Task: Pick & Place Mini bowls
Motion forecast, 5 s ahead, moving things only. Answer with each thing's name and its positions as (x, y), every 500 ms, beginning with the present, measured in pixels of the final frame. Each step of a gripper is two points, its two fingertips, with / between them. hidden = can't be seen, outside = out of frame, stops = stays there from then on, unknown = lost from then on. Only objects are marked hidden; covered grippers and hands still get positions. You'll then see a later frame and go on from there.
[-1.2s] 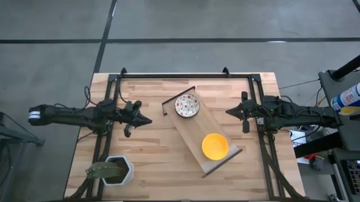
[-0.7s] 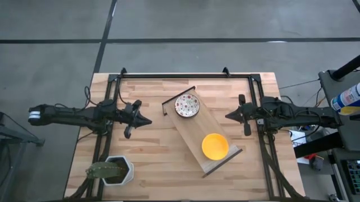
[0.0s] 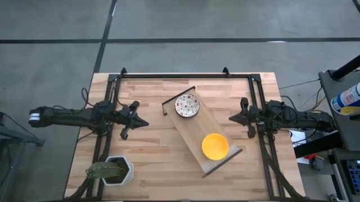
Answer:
robot's left gripper: (148, 124)/(148, 124) (145, 127)/(145, 127) (143, 127)/(143, 127) (140, 126)/(140, 126) stops

